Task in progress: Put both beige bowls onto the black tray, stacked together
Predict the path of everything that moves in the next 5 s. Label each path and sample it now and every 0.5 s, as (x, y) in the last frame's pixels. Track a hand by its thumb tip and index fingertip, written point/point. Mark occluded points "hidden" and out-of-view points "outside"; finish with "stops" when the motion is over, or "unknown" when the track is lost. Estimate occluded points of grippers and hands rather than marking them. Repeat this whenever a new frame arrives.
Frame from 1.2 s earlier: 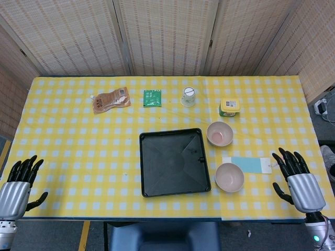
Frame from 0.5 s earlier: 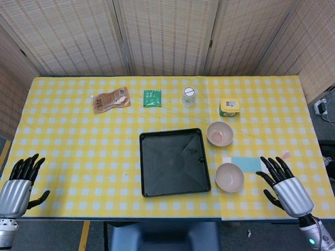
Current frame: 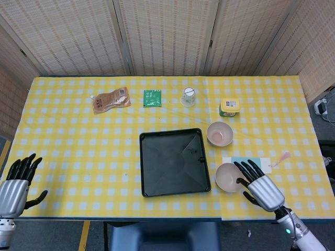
beige bowl: (229, 177) (229, 177) (229, 177) (229, 177) (227, 172) (203, 162) (179, 159) (174, 159) stops
left hand: (47, 191)/(41, 158) (46, 191)/(40, 158) (46, 192)/(41, 158) (46, 192)/(41, 158) (46, 191)/(41, 158) (46, 190)/(41, 157) (41, 189)/(34, 156) (41, 189)/(34, 156) (46, 190)/(41, 156) stops
right hand: (244, 192)/(237, 182) (243, 194)/(237, 185) (243, 196)/(237, 186) (238, 191)/(235, 186) (235, 187)/(234, 184) (212, 176)/(210, 173) (187, 169)/(185, 167) (191, 158)/(185, 152) (224, 152)/(218, 140) (233, 149)/(228, 139) (228, 147)/(225, 140)

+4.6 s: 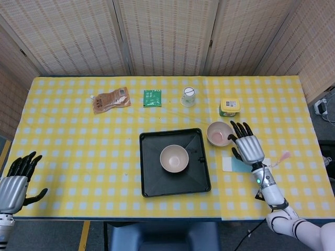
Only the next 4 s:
beige bowl: (220, 134) (218, 134) (214, 134) (201, 138) (176, 151) (171, 154) (173, 157) stops
left hand: (47, 189)/(42, 156) (46, 188)/(41, 155) (45, 188)/(40, 155) (46, 188)/(41, 155) (44, 188)/(37, 155) (41, 188)/(34, 154) (42, 188)/(35, 154) (42, 189)/(35, 155) (45, 190)/(41, 156)
right hand: (233, 148)/(229, 139) (227, 147)/(225, 141) (221, 146)/(220, 143) (210, 150)/(209, 148) (189, 162)/(187, 161) (182, 166)/(180, 164) (184, 167)/(182, 165) (188, 165)/(182, 158) (225, 168)/(219, 149)

